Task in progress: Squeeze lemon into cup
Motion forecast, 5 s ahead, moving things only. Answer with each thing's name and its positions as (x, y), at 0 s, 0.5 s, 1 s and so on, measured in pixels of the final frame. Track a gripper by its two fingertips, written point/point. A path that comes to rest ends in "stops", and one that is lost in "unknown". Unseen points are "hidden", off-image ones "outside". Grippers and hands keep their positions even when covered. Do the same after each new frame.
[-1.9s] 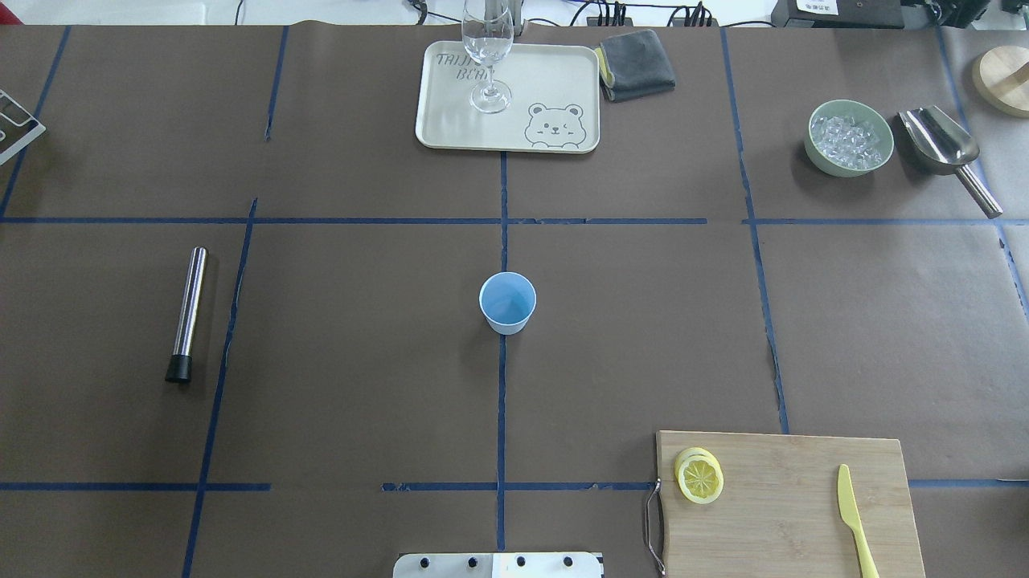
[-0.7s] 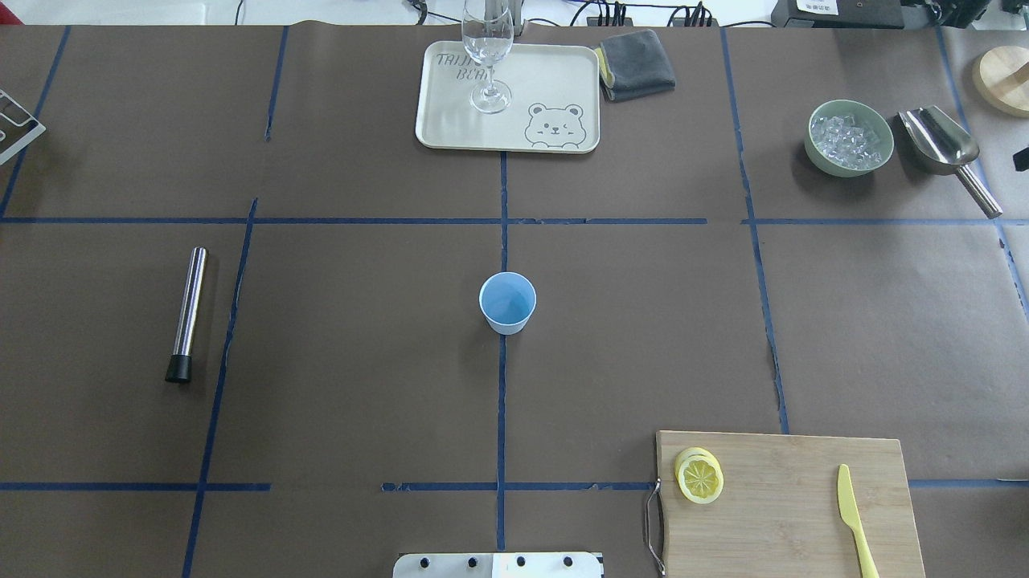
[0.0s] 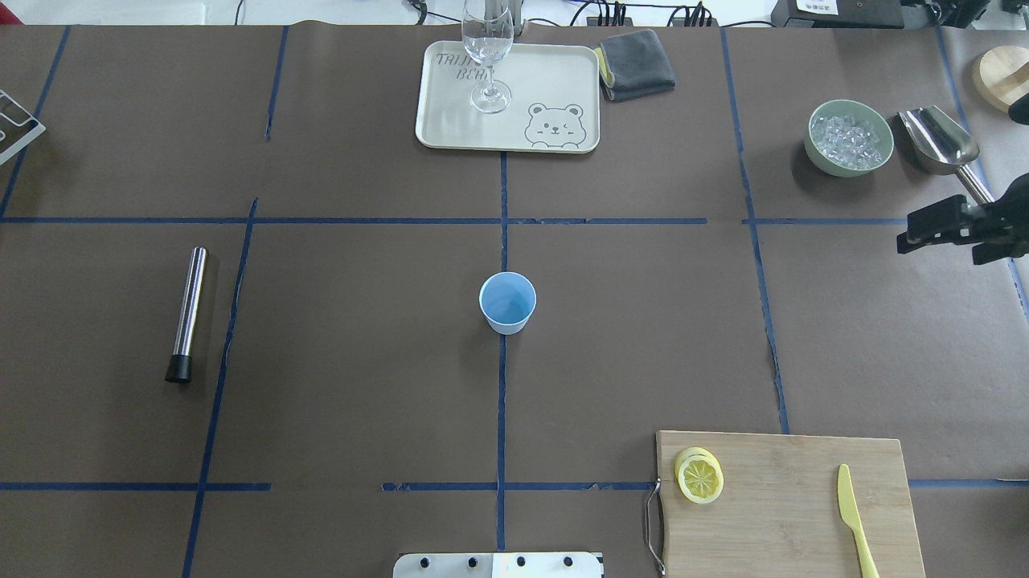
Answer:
robot's right gripper: (901, 246)/(972, 255) (806, 326)/(878, 338) (736, 410)/(808, 420) (705, 462)/(775, 468) (688, 470)/(754, 475) (673, 478)/(738, 482) (671, 480)/(735, 483) (667, 476)/(731, 479) (661, 467)/(724, 471) (660, 462)/(724, 466) (667, 460)/(715, 464)

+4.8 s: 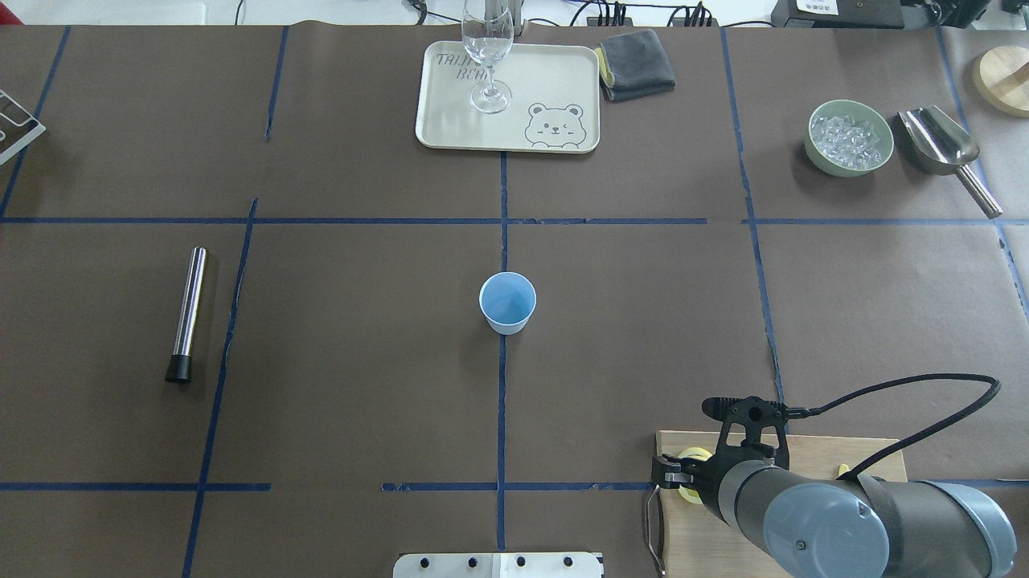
yellow lemon slice: (701, 478) (700, 478) (699, 478) (698, 479) (698, 478) (703, 466) (697, 439) (619, 359) (556, 308) (506, 275) (505, 296)
yellow lemon slice: (699, 477) (697, 478) (696, 478) (693, 482) (661, 501) (616, 517) stops
yellow lemon slice: (698, 474) (696, 474) (694, 474) (692, 477) (680, 487) (667, 491) stops
robot's right gripper: (664, 461)/(718, 465) (669, 460)/(713, 463) (670, 459)/(712, 462) (672, 458)/(710, 461) (684, 449)/(712, 452) (694, 440)/(713, 443) (687, 415)/(707, 418) (612, 340)/(633, 343) (529, 250)/(550, 254) (501, 258)/(522, 261) (496, 278)/(520, 282)

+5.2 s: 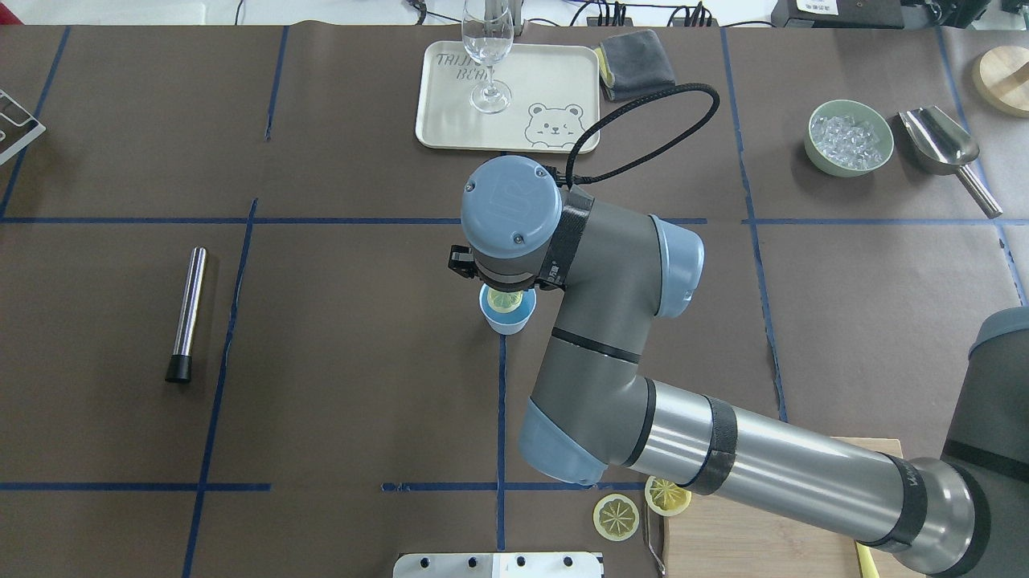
steel muddler with black tip: (188, 316) (188, 316) (188, 316) (188, 316) (188, 316) (188, 316) (188, 316) (188, 316) (188, 310) (200, 251) (250, 182)
robot's left gripper: outside outside outside outside/(30, 195) (59, 250)/(128, 246) (145, 289)/(208, 285) (156, 295)/(216, 293) (162, 298)/(219, 296) (187, 297)/(205, 297) (189, 257)/(208, 257) (234, 152)/(255, 155)
robot's right gripper: (491, 278)/(524, 283) (477, 274)/(541, 283) (528, 240)/(593, 249) (653, 187)/(719, 187) (791, 153)/(857, 148) (854, 161)/(916, 155) stops

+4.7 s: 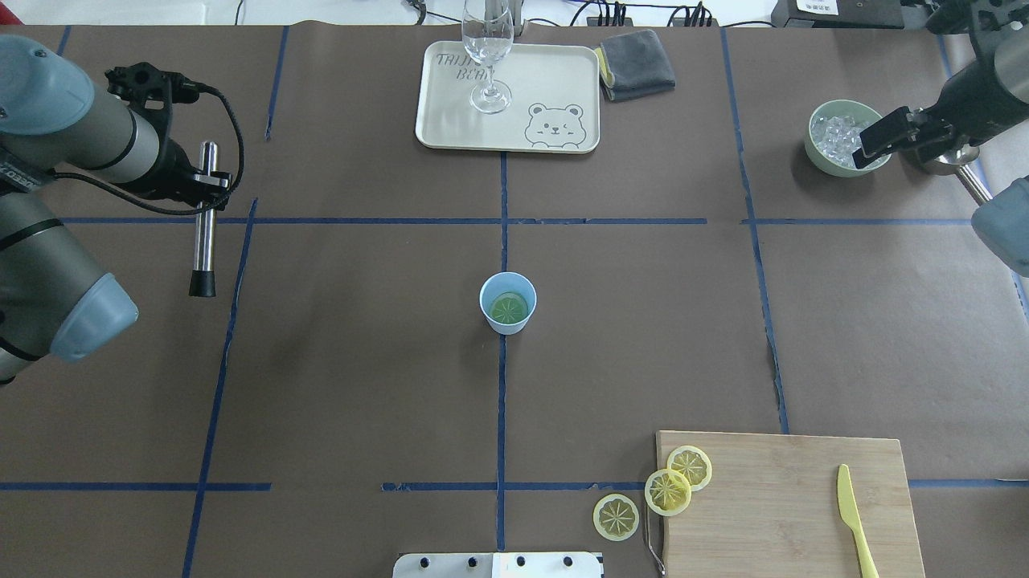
steel muddler with black tip: (206, 220) (279, 157) (347, 103) (395, 132) (429, 166) (459, 195) (490, 224) (497, 242) (502, 256) (504, 262) (504, 234)
robot's left gripper: (203, 203)/(223, 205) (265, 125)/(286, 130) (341, 78)/(363, 82) (391, 108)/(413, 109) (426, 176)/(449, 178) (469, 200)/(492, 203) (483, 209)/(504, 212) (487, 222)/(508, 225) (491, 243)/(512, 247) (493, 249)/(514, 253) (499, 214)/(522, 219)
robot's right gripper: (857, 162)/(917, 157) (856, 164)/(916, 159) (855, 165)/(915, 161) (863, 165)/(923, 161) (872, 163)/(932, 160) (873, 164)/(934, 161) (876, 161)/(937, 159) (879, 159)/(941, 157) stops

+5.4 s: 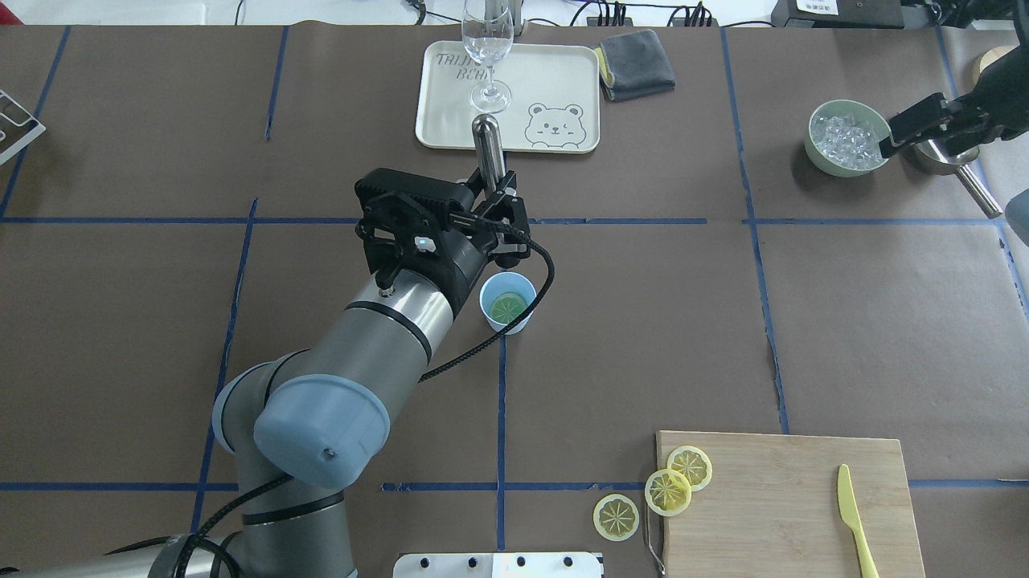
steel muddler with black tip: (498, 191) (417, 179) (323, 187) (250, 233) (183, 250) (142, 272) (119, 294) (97, 311) (98, 323) stops
robot's left gripper: (486, 173)/(510, 178) (413, 159)/(434, 165) (315, 166)/(336, 171) (248, 218)/(270, 223) (185, 228)/(206, 233) (143, 254)/(163, 257) (116, 279)/(137, 280) (95, 297)/(115, 298) (82, 300)/(113, 303) (65, 250)/(130, 254) outside/(38, 126)

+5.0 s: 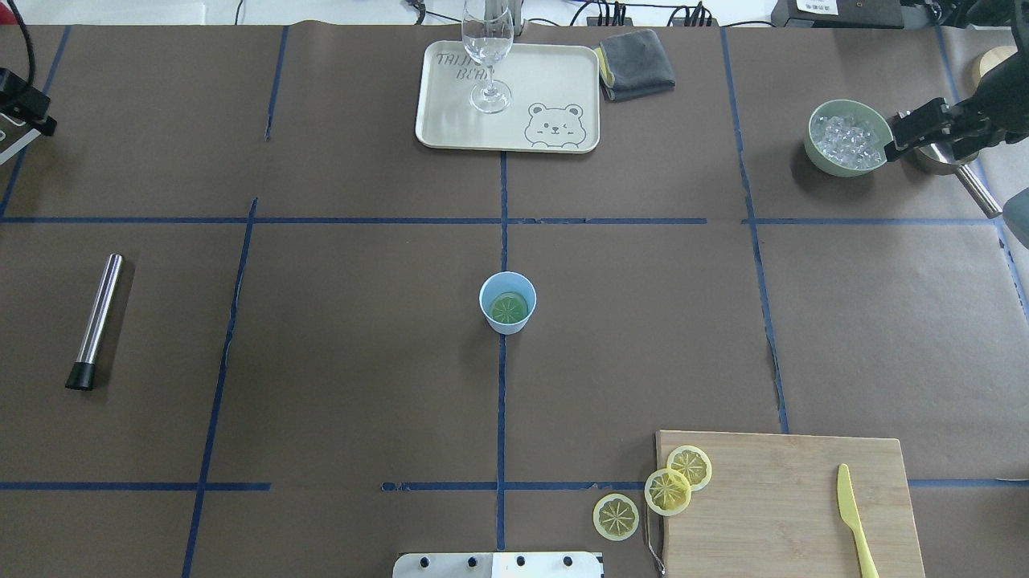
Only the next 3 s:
robot's left gripper: outside/(48, 132) outside outside outside outside outside outside
robot's right gripper: (889, 157)/(952, 155) (920, 168)/(984, 168) (1007, 163)/outside outside outside outside outside

